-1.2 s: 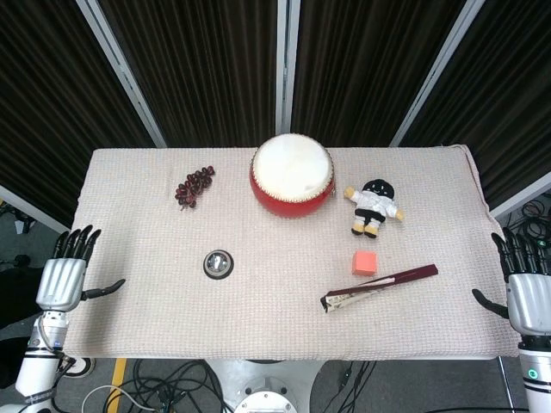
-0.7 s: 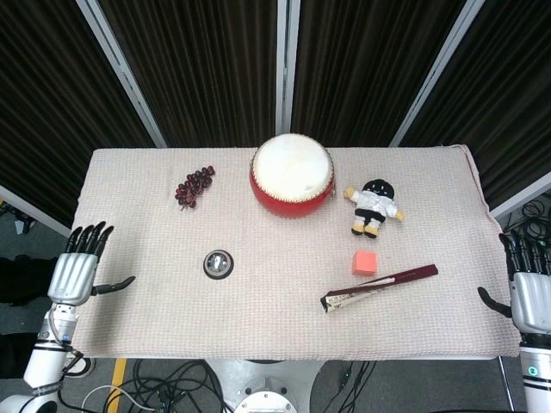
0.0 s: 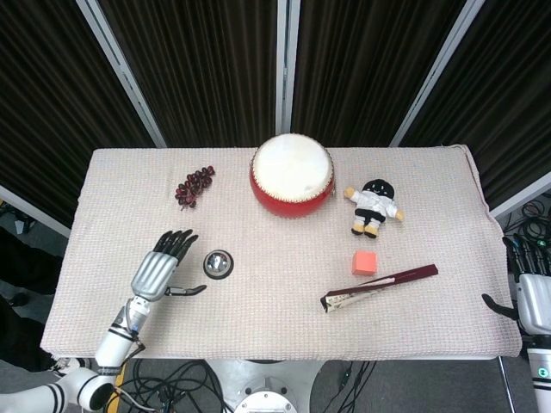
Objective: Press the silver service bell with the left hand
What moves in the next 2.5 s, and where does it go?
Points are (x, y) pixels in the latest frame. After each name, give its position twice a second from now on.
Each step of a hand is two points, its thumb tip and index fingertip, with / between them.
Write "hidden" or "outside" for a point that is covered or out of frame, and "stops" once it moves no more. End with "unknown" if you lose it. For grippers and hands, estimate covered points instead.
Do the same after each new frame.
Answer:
left hand: (206, 286)/(197, 236) (237, 293)/(232, 245) (245, 292)/(241, 246) stops

